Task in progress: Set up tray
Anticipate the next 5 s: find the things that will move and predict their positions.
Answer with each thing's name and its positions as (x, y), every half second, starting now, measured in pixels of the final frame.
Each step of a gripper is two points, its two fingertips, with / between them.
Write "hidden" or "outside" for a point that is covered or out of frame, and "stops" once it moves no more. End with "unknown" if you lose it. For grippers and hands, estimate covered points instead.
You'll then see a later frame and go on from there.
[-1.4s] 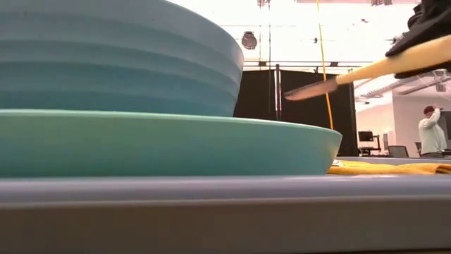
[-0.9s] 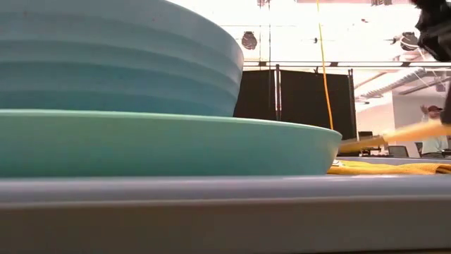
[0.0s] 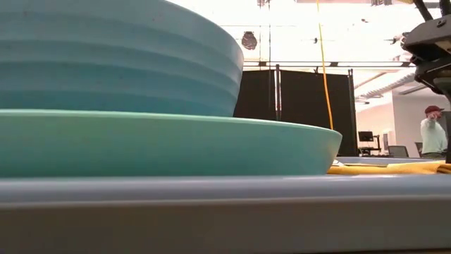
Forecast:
robot's right gripper: outside (435, 148)/outside (390, 47)/(398, 65) (372, 49)/(374, 58) (380, 52)/(375, 64) (378, 24)/(365, 38) (371, 63)/(358, 71) (368, 65)/(359, 75) stops

